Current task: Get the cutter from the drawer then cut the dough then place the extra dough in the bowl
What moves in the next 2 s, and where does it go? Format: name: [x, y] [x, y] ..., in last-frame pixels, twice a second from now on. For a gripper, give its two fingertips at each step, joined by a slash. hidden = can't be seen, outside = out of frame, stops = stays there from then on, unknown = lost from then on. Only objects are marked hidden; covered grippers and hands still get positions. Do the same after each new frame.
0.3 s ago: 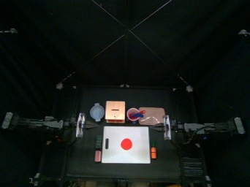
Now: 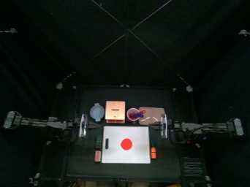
left gripper: [102, 126]/[102, 126] [109, 126]/[108, 125] [115, 126]/[114, 124] [119, 125]/[118, 123] [120, 125]/[120, 123]
right gripper: [147, 125]/[147, 126] [126, 118]/[126, 119] [109, 112]/[109, 113] stops

